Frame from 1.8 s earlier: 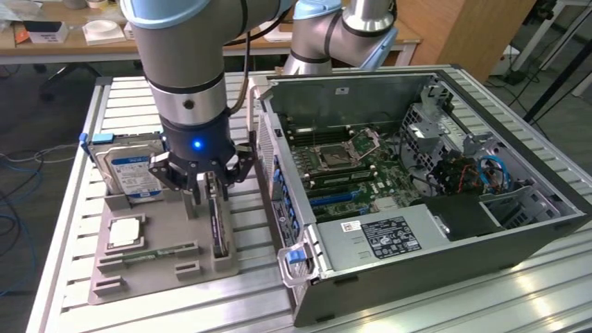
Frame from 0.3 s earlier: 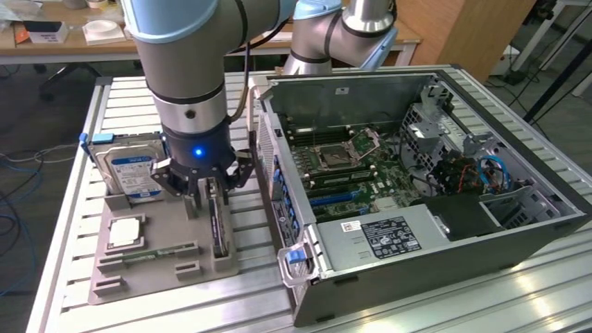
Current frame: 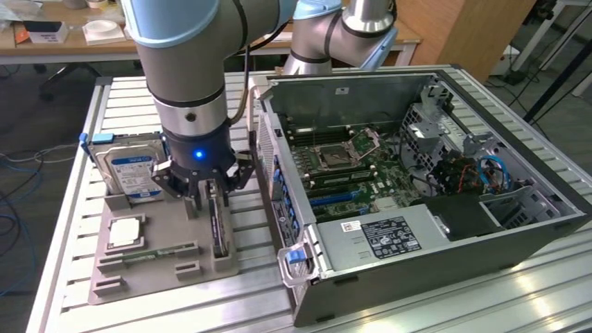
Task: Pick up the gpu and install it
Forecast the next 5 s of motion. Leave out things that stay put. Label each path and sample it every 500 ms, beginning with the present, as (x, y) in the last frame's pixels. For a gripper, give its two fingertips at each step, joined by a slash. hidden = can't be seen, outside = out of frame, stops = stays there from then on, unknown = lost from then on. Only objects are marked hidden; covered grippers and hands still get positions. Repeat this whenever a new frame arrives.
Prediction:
gripper: (223, 200)/(199, 203) (223, 201)/(199, 204) (223, 205)/(200, 208) (224, 209)/(200, 212) stops

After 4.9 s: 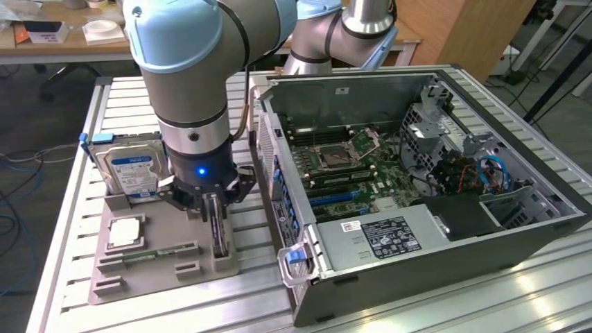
graphics card: (216, 220) (216, 220) (216, 220) (216, 220) (216, 220) (216, 220) (216, 219) (216, 215) (214, 208) (213, 202) (212, 196)
gripper: (223, 212)/(204, 214) (221, 212)/(206, 214) (220, 212)/(207, 214) (218, 212)/(208, 214) (218, 212)/(208, 214) (218, 212)/(208, 214) (218, 212)/(208, 213) (217, 205)/(207, 206) (216, 193)/(205, 195) (215, 187)/(204, 189) (215, 187)/(204, 189)

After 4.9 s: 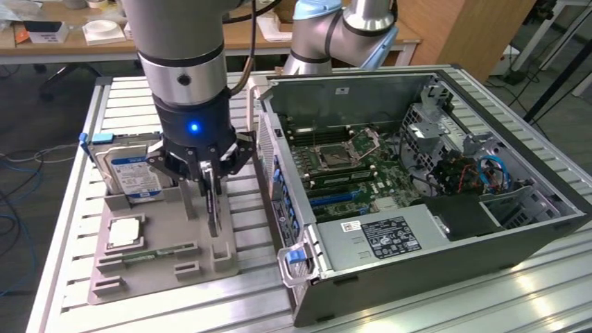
graphics card: (212, 197) (211, 193) (210, 189) (209, 185) (209, 182) (209, 179) (208, 176) (208, 172) (208, 168) (207, 164) (207, 160)
gripper: (215, 187)/(204, 189) (215, 187)/(204, 188) (215, 185)/(203, 187) (214, 180)/(203, 181) (213, 170)/(201, 171) (213, 165)/(200, 167) (213, 165)/(200, 166) (213, 162)/(200, 163) (212, 158)/(199, 159) (211, 153)/(199, 154) (211, 149)/(198, 150)

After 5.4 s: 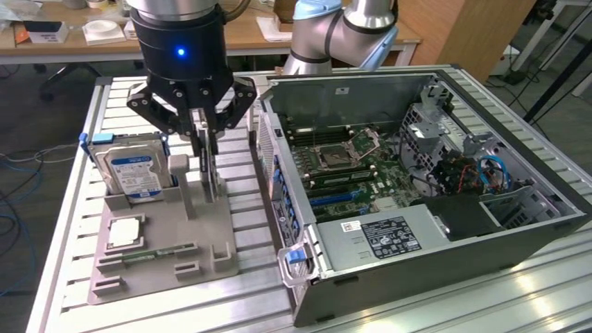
graphics card: (207, 158) (207, 157) (207, 154) (206, 151) (206, 150) (206, 150) (206, 149) (208, 149) (211, 148) (215, 146) (217, 143)
gripper: (211, 148)/(198, 149) (211, 148)/(198, 149) (210, 142)/(197, 143) (210, 141)/(197, 142) (210, 141)/(197, 142) (210, 140)/(196, 141) (209, 139)/(196, 140) (210, 139)/(196, 140) (213, 138)/(200, 139) (218, 137)/(205, 138) (220, 134)/(207, 135)

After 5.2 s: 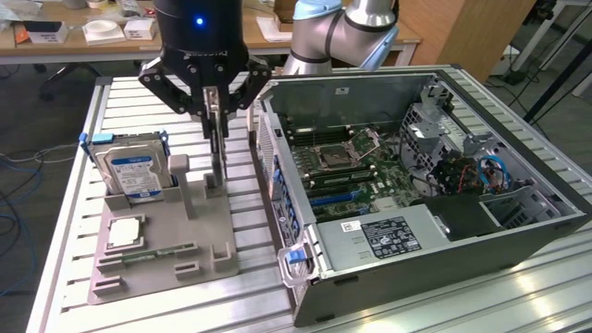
graphics card: (218, 142) (221, 137) (222, 135) (222, 135) (222, 135) (225, 134) (231, 133) (237, 132) (242, 131) (247, 130) (253, 129)
gripper: (221, 132)/(208, 133) (224, 127)/(210, 127) (225, 124)/(212, 125) (225, 124)/(212, 125) (225, 124)/(212, 125) (228, 124)/(214, 125) (233, 123)/(220, 123) (238, 122)/(225, 123) (241, 121)/(228, 122) (247, 120)/(235, 121) (255, 119)/(243, 119)

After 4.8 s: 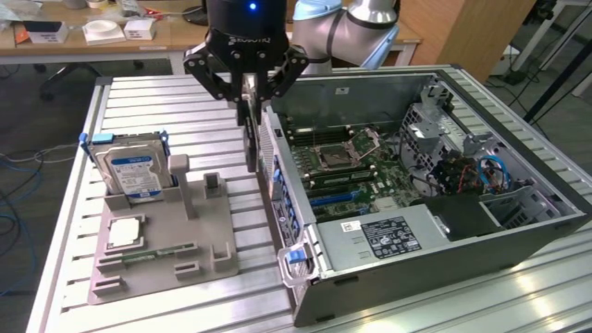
graphics card: (251, 130) (257, 128) (263, 128) (267, 127) (272, 127) (274, 127) (277, 127) (280, 126) stops
gripper: (252, 119)/(240, 120) (259, 118)/(247, 119) (265, 118)/(253, 118) (271, 117)/(259, 117) (274, 117)/(261, 117) (275, 117)/(263, 117) (277, 116)/(265, 117) (281, 116)/(269, 116) stops

